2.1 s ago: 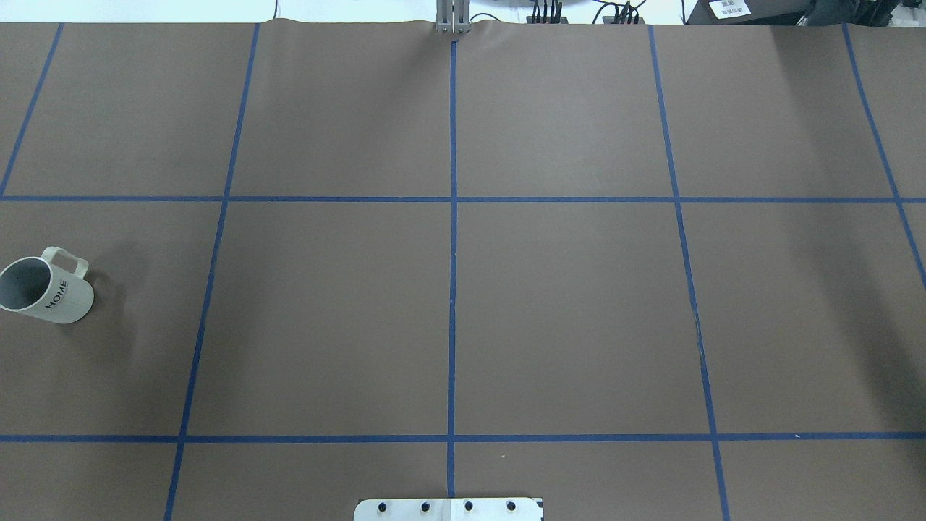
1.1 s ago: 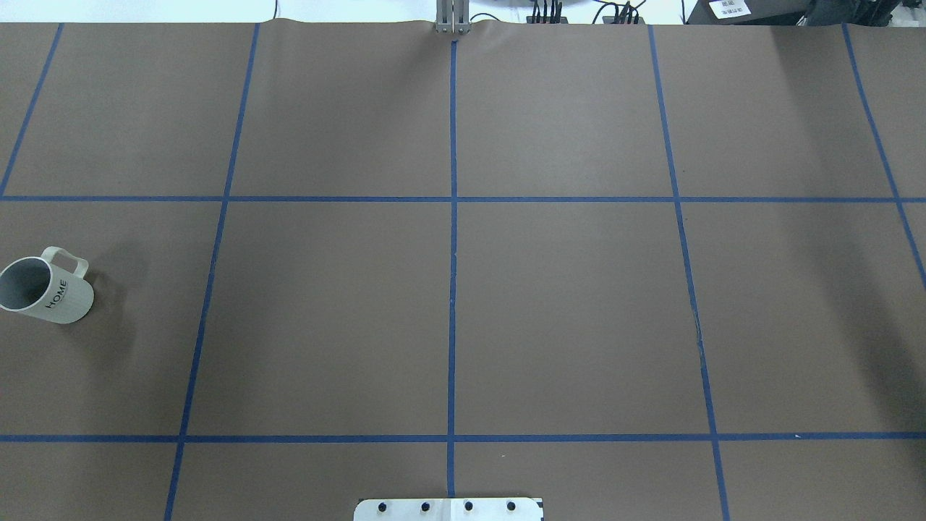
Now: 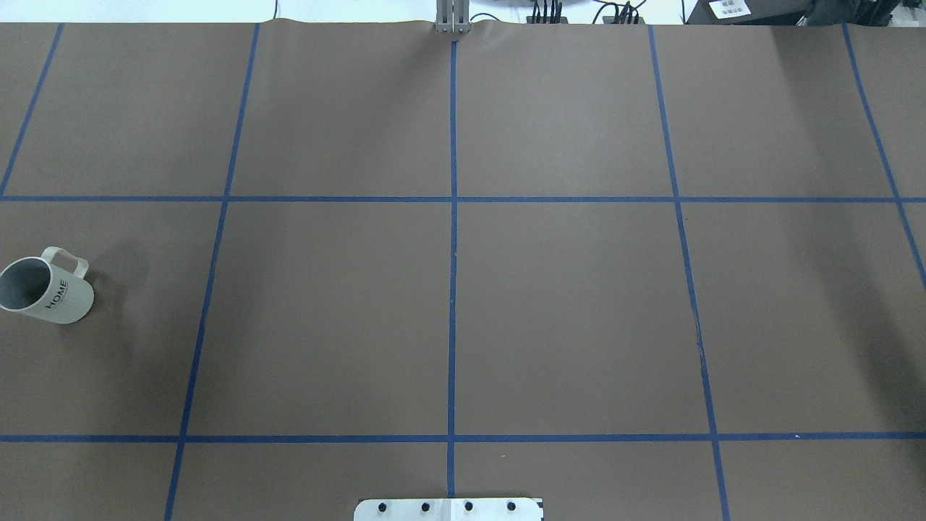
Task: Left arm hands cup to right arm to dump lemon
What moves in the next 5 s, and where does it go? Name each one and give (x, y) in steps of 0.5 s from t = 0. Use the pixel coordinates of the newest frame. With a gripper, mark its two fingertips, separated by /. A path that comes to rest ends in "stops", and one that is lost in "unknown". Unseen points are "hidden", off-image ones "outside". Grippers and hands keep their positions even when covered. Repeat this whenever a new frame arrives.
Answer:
white HOME mug: (48, 288) (48, 288) (48, 288) (48, 288) (56, 283) (102, 261) (210, 228) (326, 219) (394, 197) (417, 181) (441, 176)
yellow-green lemon: hidden hidden hidden hidden hidden hidden hidden (327, 226) (393, 202) (415, 185) (440, 178)
robot's left gripper: outside outside outside/(13, 279) outside/(22, 291) (4, 285)/(17, 288) (54, 263)/(57, 263) (179, 237)/(181, 236) (298, 234)/(301, 233) (369, 203)/(371, 202) (393, 189)/(395, 188) (415, 184)/(418, 183)
robot's right gripper: outside outside outside outside outside outside (869, 210)/(915, 194) (717, 200)/(760, 180) (585, 205)/(633, 186) (496, 265)/(549, 243) (462, 280)/(518, 259)

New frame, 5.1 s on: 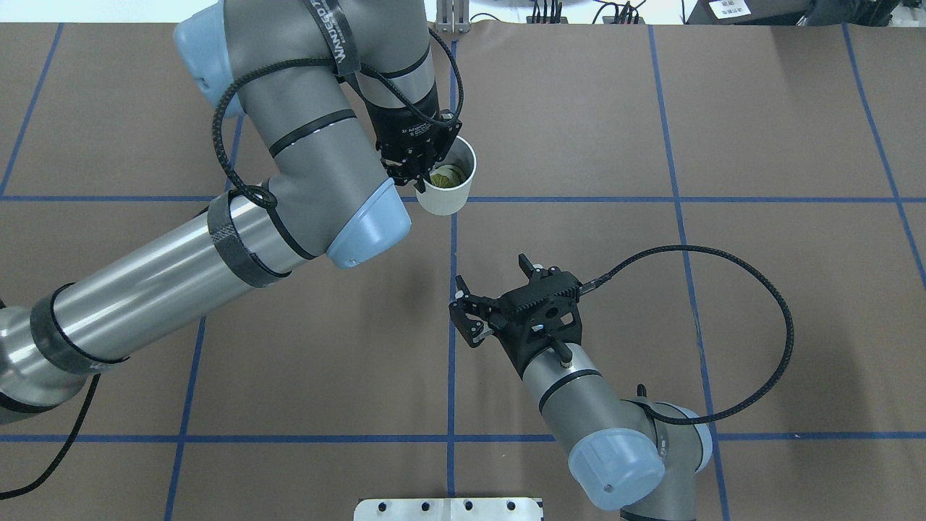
white HOME mug: (446, 177) (468, 200) (483, 225) (492, 244) (496, 250) (499, 253) (500, 252) (500, 251) (584, 207) (759, 163) hidden
yellow-green lemon: (446, 178) (467, 203) (482, 228) (490, 248) (494, 256) (497, 260) (499, 260) (500, 260) hidden hidden hidden
robot's left gripper: (421, 188)/(423, 187) (442, 212)/(445, 210) (456, 236)/(458, 235) (466, 258)/(468, 257) (469, 266)/(471, 265) (472, 269)/(475, 268) (473, 271)/(477, 269) (456, 253)/(504, 223) (419, 216)/(486, 171) (398, 216)/(462, 173) (392, 218)/(455, 176)
robot's right gripper: (460, 276)/(517, 256) (456, 263)/(515, 246) (457, 260)/(516, 244) (459, 261)/(517, 244) (461, 261)/(519, 245) (462, 260)/(520, 245) (465, 262)/(516, 248) (469, 263)/(520, 249) (529, 220)/(579, 209) (716, 177)/(762, 169) (911, 196)/outside

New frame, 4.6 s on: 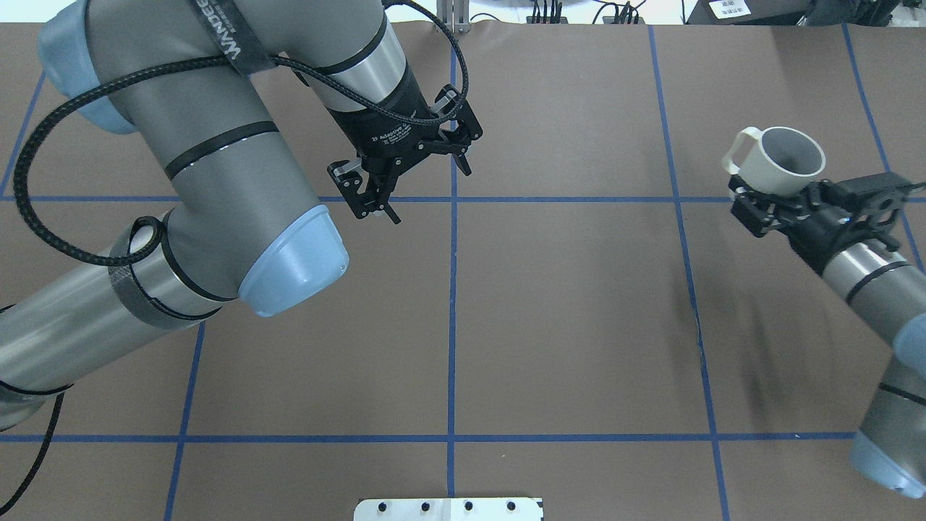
robot's right gripper: (739, 176)/(785, 168) (925, 201)/outside outside outside outside outside outside outside outside outside outside

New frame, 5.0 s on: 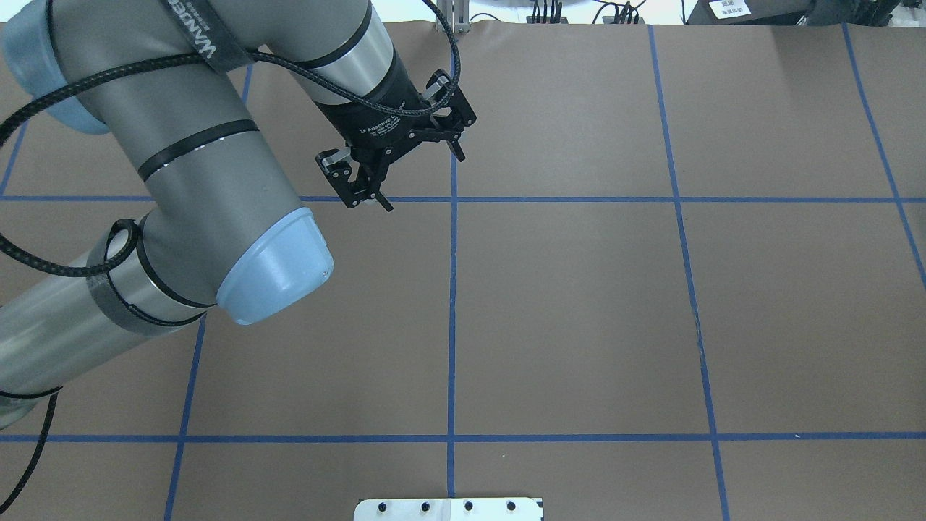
white HOME mug: hidden hidden (901, 168) (820, 152) (667, 131) (541, 168) (497, 204) (457, 236) stops
robot's left gripper: (390, 203)/(455, 158) (396, 216)/(461, 172) (396, 217)/(461, 173) (369, 197)/(433, 155) (339, 197)/(400, 159) (335, 195)/(397, 164) (367, 198)/(428, 165) (402, 198)/(462, 166) (400, 220)/(457, 191) (412, 247)/(460, 224) (419, 250)/(452, 234)
robot's right gripper: outside outside outside (822, 116)/(811, 155) (624, 126)/(648, 148) (500, 175)/(543, 187) (446, 212)/(496, 218) (429, 236)/(481, 239) stops

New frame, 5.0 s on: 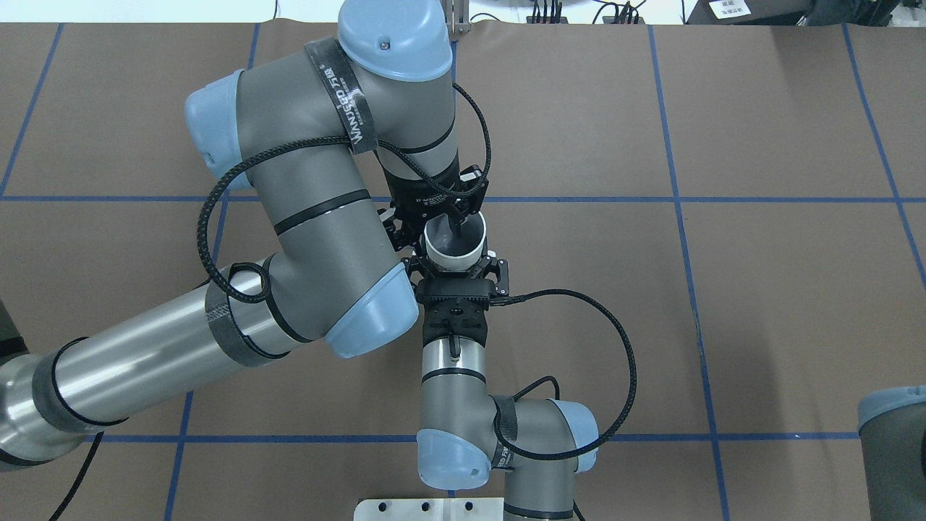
white HOME mug: (454, 242) (456, 240) (458, 238) (459, 236) (462, 233) (422, 230) (350, 228) (241, 234) (111, 243) (72, 254) (68, 264)
robot's left gripper: (418, 250)/(453, 234) (423, 248)/(446, 237) (422, 248)/(445, 237) (426, 248)/(441, 241) (434, 244)/(436, 243) (434, 227)/(436, 226) (336, 229)/(339, 228) (178, 235)/(180, 235) (49, 243)/(51, 243) (17, 252)/(19, 252) (21, 264)/(23, 264)
robot's right gripper: (428, 235)/(480, 236) (430, 234)/(482, 235) (431, 232)/(483, 234) (430, 231)/(483, 233) (430, 230)/(489, 232) (447, 250)/(504, 246) (484, 252)/(541, 244) (582, 224)/(637, 210) (742, 208)/(798, 189) (851, 239)/(906, 222) (862, 259)/(913, 247)

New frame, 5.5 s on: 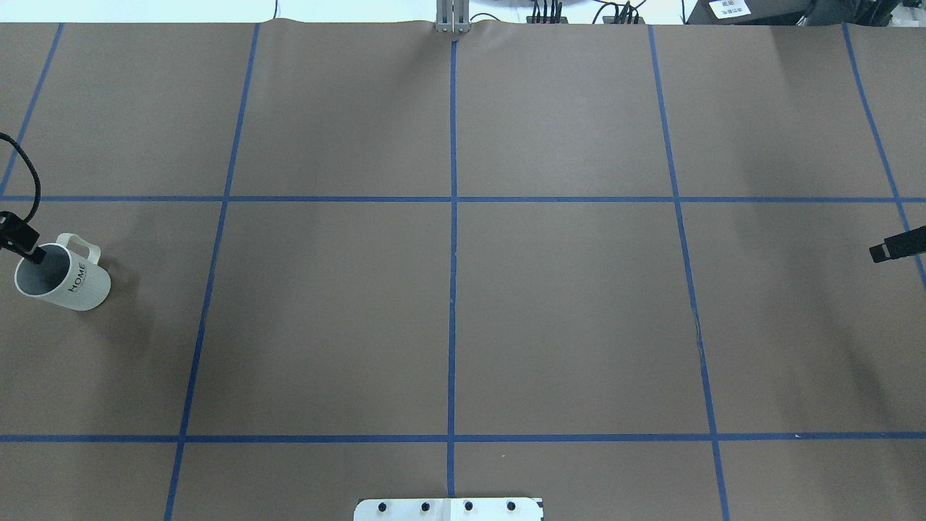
robot's left gripper: outside/(34, 259) outside outside outside outside outside outside outside outside outside outside
robot's right gripper: (872, 253)/(923, 243) (900, 246)/outside outside outside outside outside outside outside stops

